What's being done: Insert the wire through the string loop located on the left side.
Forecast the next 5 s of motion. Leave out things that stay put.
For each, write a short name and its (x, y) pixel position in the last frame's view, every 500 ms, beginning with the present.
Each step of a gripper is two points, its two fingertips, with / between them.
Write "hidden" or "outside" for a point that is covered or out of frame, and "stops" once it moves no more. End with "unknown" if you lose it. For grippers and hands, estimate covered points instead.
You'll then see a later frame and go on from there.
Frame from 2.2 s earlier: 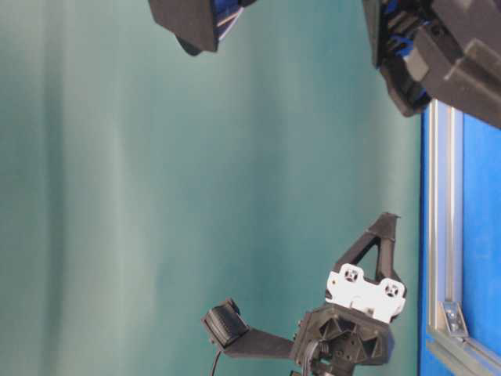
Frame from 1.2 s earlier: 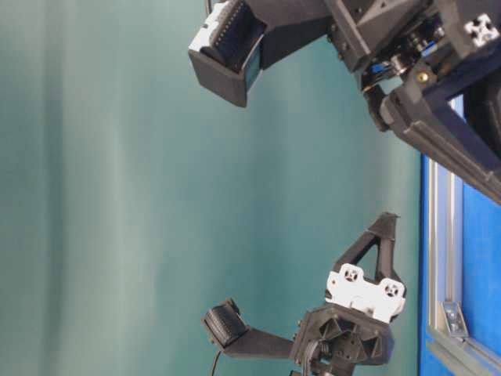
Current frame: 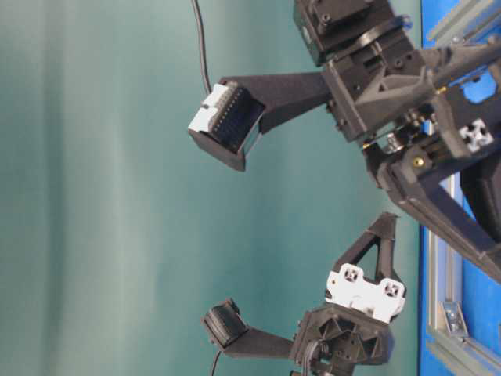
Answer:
left gripper: (399, 216)/(390, 213) (399, 216)/(390, 213) (399, 216)/(390, 213) (399, 216)/(390, 213) (399, 216)/(390, 213) (399, 216)/(390, 213) (399, 216)/(390, 213) (399, 227)/(390, 224) outside outside outside

